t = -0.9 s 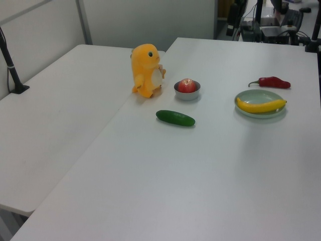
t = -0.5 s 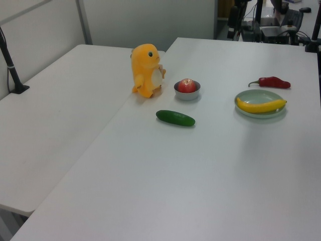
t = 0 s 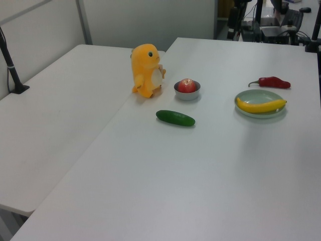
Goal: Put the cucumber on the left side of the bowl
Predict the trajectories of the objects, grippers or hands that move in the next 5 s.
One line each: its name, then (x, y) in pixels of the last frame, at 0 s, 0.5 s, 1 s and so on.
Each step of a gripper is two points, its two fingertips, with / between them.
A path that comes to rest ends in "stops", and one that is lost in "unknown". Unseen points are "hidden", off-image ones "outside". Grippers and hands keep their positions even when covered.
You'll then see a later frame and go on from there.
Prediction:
green cucumber: (176, 118) (176, 118) (176, 118) (176, 118) (176, 118) (176, 118) (176, 118) (174, 118) (173, 110) (175, 89) (184, 84)
gripper: (236, 31)/(230, 39) (235, 34)/(229, 42) (223, 50)/(222, 58) (205, 65)/(202, 75) (189, 93)/(183, 103) (183, 107)/(176, 119) (181, 113)/(175, 125) (179, 118)/(176, 124) (176, 111)/(172, 117) (181, 88)/(177, 93) (189, 83)/(186, 88)

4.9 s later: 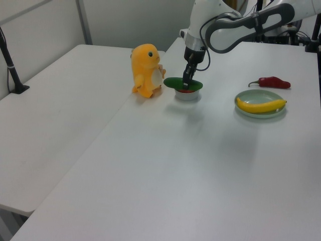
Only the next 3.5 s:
green cucumber: (183, 84) (186, 86) (186, 90) (188, 101) stops
gripper: (188, 83)/(185, 89) (190, 85)/(189, 91) (191, 89)/(189, 95) (192, 85)/(189, 96) (190, 78)/(187, 89) (205, 55)/(201, 65) (231, 36)/(228, 44) (244, 38)/(239, 45)

